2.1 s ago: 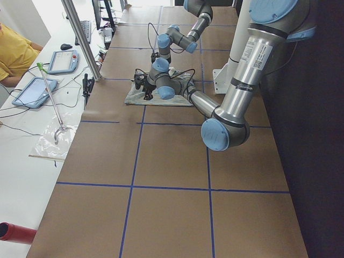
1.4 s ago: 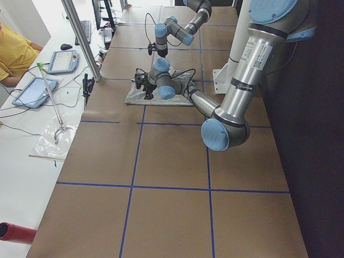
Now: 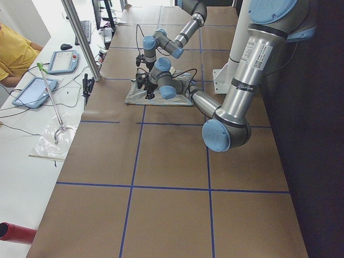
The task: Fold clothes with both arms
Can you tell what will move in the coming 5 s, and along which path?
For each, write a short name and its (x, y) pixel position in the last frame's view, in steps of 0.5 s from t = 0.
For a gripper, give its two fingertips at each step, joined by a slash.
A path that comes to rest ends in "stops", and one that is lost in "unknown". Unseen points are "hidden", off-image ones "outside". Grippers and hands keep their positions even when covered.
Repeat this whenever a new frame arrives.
robot's left gripper: (147, 99)/(145, 91) (147, 99)/(146, 91) (147, 98)/(146, 91) (149, 96)/(147, 88) (149, 96)/(147, 88) (149, 96)/(148, 88) (149, 96)/(148, 88) (149, 95)/(148, 88) (150, 95)/(148, 88) (159, 90)/(156, 82) (182, 88)/(178, 81)
robot's right gripper: (152, 82)/(154, 74) (148, 77)/(149, 68) (147, 71)/(148, 63) (164, 68)/(168, 61) (180, 72)/(186, 67) (187, 76)/(192, 72) (185, 78)/(191, 74) (187, 79)/(190, 76) (190, 77)/(190, 77) (190, 74)/(190, 74) (191, 72)/(191, 72)

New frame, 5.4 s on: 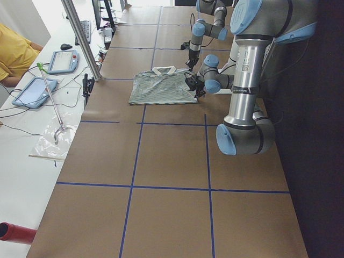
robot's left gripper: (195, 97)/(190, 91) (196, 101)/(192, 95) (196, 103)/(192, 97) (198, 104)/(194, 99) (196, 101)/(196, 100) (199, 92)/(199, 92) (198, 79)/(198, 79) (176, 82)/(176, 82) (151, 93)/(151, 92) (140, 99)/(138, 93) (149, 100)/(148, 93)
robot's right gripper: (191, 72)/(191, 72) (191, 72)/(191, 72) (191, 72)/(191, 72) (191, 72)/(191, 72) (190, 72)/(191, 72) (192, 68)/(192, 68) (189, 56)/(189, 56) (168, 63)/(168, 63) (152, 71)/(152, 71) (143, 69)/(148, 67) (144, 55)/(151, 52)

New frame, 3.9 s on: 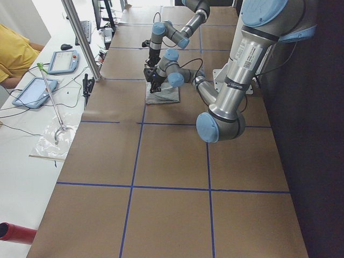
robot's left gripper: (156, 90)/(156, 90) (139, 99)/(138, 94) (147, 100)/(146, 93) (142, 114)/(145, 106) (131, 140)/(137, 131) (138, 163)/(147, 147) (148, 168)/(156, 151) (152, 171)/(160, 155) (154, 171)/(162, 154) (155, 173)/(163, 156) (160, 178)/(167, 160)
robot's right gripper: (154, 70)/(155, 70) (143, 71)/(148, 69) (143, 58)/(151, 56) (145, 33)/(150, 30) (153, 13)/(154, 9) (164, 6)/(164, 2) (167, 7)/(166, 3) (167, 10)/(166, 5) stops

